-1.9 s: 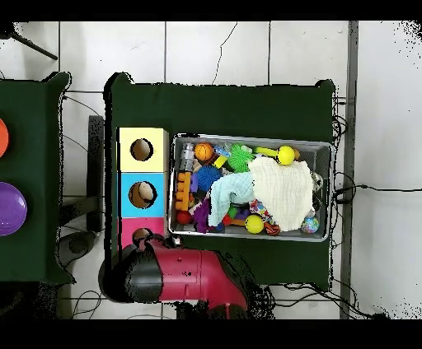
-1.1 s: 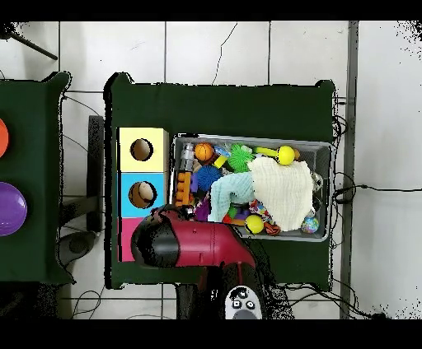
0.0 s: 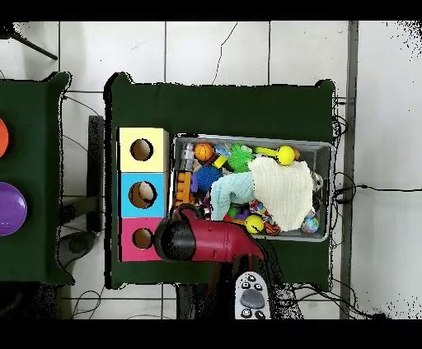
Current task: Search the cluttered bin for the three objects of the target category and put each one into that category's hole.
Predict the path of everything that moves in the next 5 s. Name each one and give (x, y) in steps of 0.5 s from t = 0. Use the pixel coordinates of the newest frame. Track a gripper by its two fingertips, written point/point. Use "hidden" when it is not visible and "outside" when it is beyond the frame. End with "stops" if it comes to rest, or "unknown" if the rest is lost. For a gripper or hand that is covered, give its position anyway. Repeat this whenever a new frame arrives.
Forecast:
gripper: (191, 205)/(204, 205) (196, 203)/(209, 202) (208, 201)/(221, 201) (225, 193)/(238, 193) (237, 187)/(250, 187) (240, 183)/(254, 182) (246, 199)/(259, 198) (243, 223)/(256, 223) (248, 236)/(260, 237) (255, 248)/(267, 249) (256, 257)/(268, 258)

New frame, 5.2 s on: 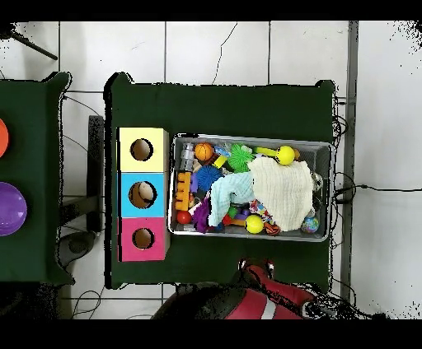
gripper: (255, 256)/(267, 257) (254, 256)/(266, 257) (256, 257)/(268, 258) (263, 253)/(275, 254) (269, 244)/(281, 245) (272, 241)/(284, 242) (268, 242)/(280, 242) (265, 240)/(277, 241) stops

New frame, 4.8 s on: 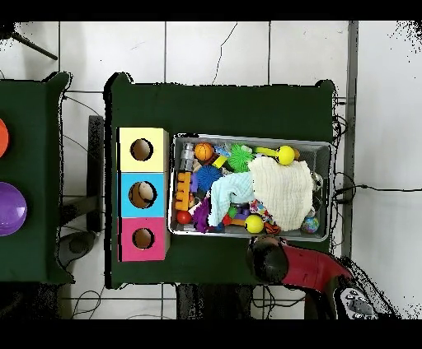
gripper: (263, 239)/(276, 239) (262, 239)/(275, 239) (259, 232)/(272, 232) (262, 213)/(275, 212) (265, 204)/(278, 203) (268, 209)/(281, 207) (279, 217)/(292, 215) (276, 226)/(289, 224) (272, 225)/(284, 224) stops

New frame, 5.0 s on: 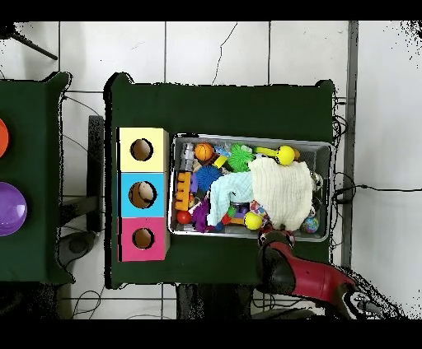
cream cloth: (282, 192) (281, 193) (280, 193) (278, 193) (276, 193) (273, 191) (272, 188) (271, 183) (265, 178) (259, 175) (254, 176)
light blue cloth: (229, 193) (228, 193) (227, 193) (227, 192) (226, 192) (226, 192) (226, 191) (225, 191) (225, 194) (224, 196) (221, 198)
yellow ball: (253, 220) (250, 218) (248, 216) (244, 214) (240, 212) (238, 210) (239, 209) hidden hidden (244, 209) (243, 209)
orange striped toy tiger: (272, 228) (268, 228) (264, 228) (256, 228) (247, 228) (237, 227) (233, 219) (234, 203) (229, 190) (221, 183) (210, 187)
gripper: (271, 225)/(283, 225) (265, 224)/(277, 225) (263, 224)/(271, 225) (260, 223)/(261, 223) (252, 226)/(252, 226) (242, 225)/(242, 225) (241, 217)/(241, 217) (239, 197)/(240, 197) (232, 188)/(232, 188) (221, 182)/(221, 182) (213, 184)/(213, 184)

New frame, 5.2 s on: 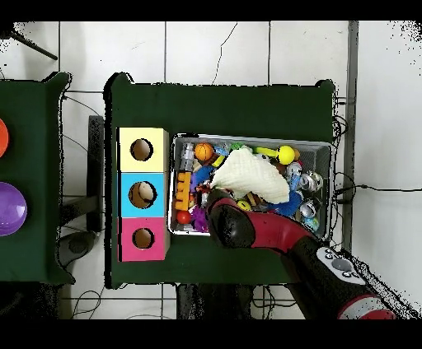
gripper: (209, 186)/(210, 186) (205, 185)/(217, 185) (200, 186)/(213, 185) (185, 194)/(199, 193) (185, 212)/(198, 213) (188, 225)/(200, 230) (201, 227)/(212, 234) (203, 222)/(214, 230) (188, 219)/(200, 226) (182, 209)/(194, 216) (183, 193)/(195, 199)

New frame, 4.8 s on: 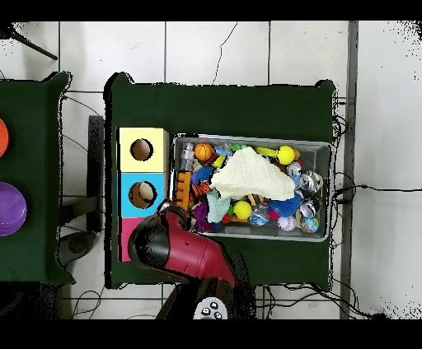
orange striped toy tiger: (200, 189) (200, 189) (200, 189) (200, 189) (200, 189) (200, 189) (200, 190) (199, 190) (192, 193) (188, 196) (187, 198)
gripper: (182, 202)/(193, 209) (190, 189)/(202, 196) (203, 187)/(214, 194) (203, 184)/(214, 191) (197, 184)/(208, 191) (196, 185)/(207, 191) (196, 186)/(207, 192) (202, 191)/(202, 191) (199, 191)/(199, 191) (184, 199)/(184, 199) (187, 201)/(187, 201)

